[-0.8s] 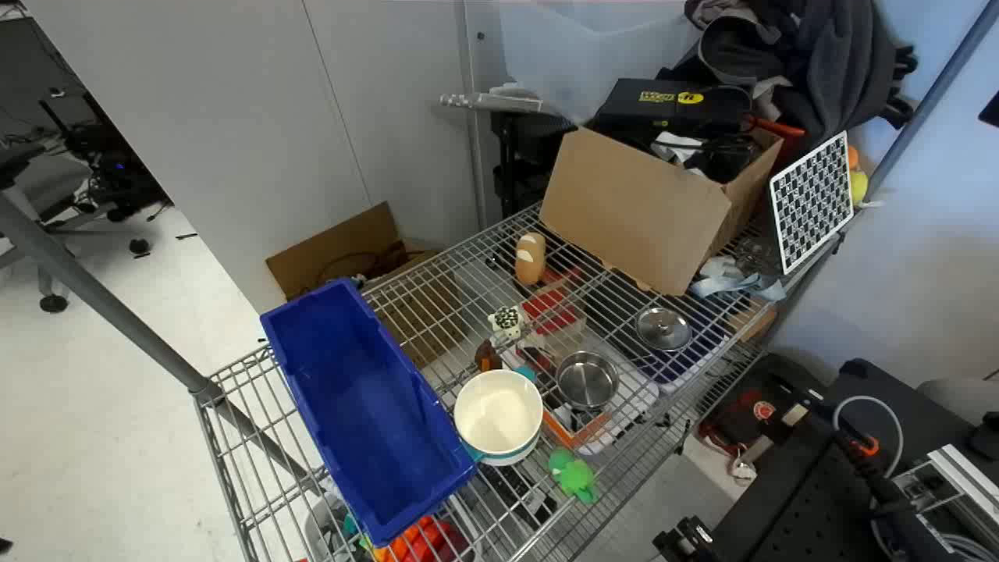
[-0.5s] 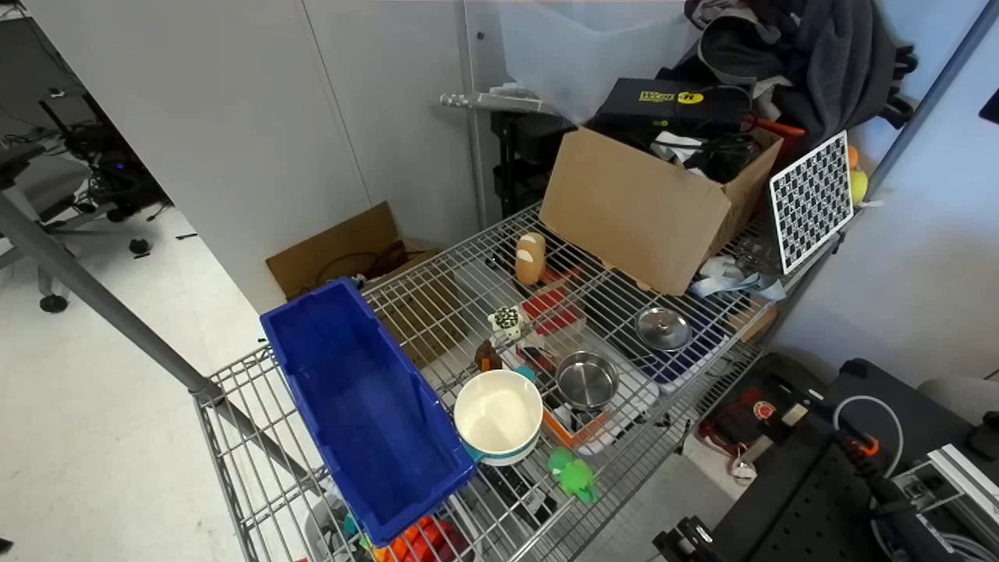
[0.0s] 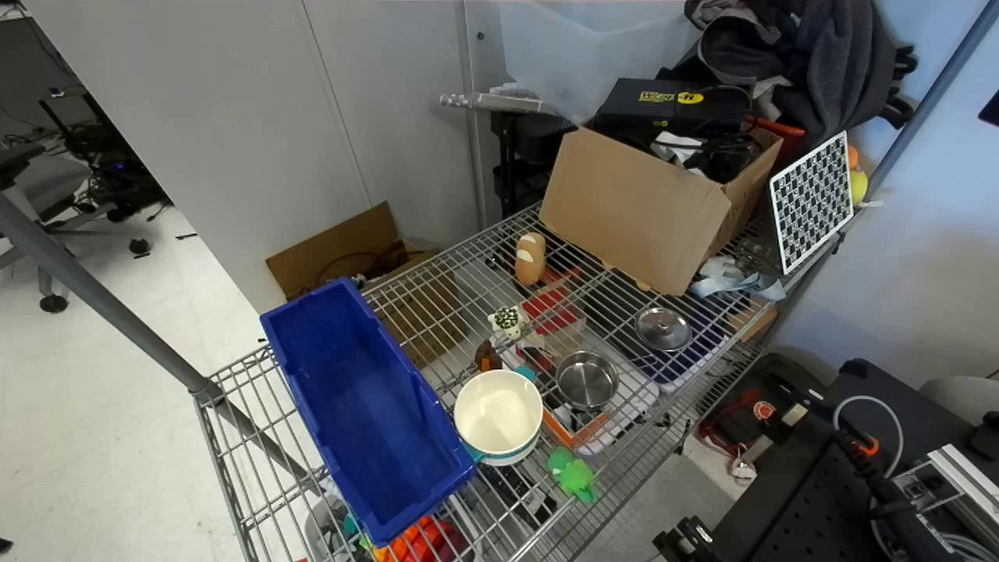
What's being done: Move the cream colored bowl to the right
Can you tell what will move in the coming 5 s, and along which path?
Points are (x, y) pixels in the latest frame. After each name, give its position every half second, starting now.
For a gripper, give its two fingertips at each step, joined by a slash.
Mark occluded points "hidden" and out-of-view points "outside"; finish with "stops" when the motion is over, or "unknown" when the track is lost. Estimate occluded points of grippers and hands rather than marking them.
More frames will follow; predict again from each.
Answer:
cream bowl with teal outside: (498, 417) (498, 417) (498, 417) (498, 417) (498, 417) (498, 417) (498, 417) (499, 417) (485, 402) (510, 336) (570, 271)
gripper: outside (928, 185)/(838, 216) (744, 310)/(663, 333) (642, 355)/(572, 368) (597, 382)/(534, 396) (597, 386)/(539, 404) (586, 387)/(531, 407) (564, 405)/(540, 416) (542, 403)/(539, 404) (538, 325)/(535, 326) (634, 245)/(631, 245)

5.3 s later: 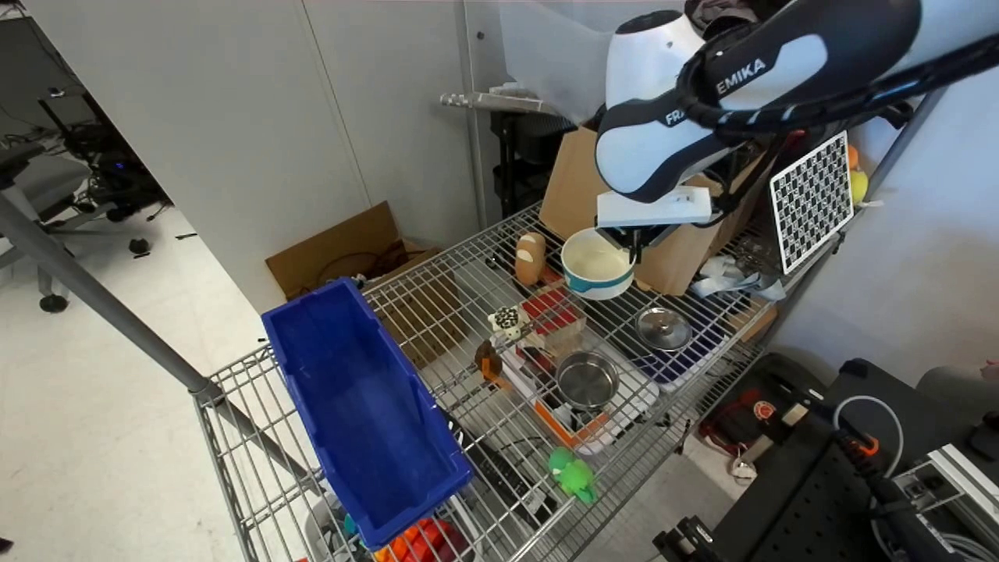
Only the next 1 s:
cream bowl with teal outside: (598, 264) (593, 274) (589, 284)
gripper: (638, 259)/(635, 259) (628, 283)/(625, 283) (635, 284)/(614, 286)

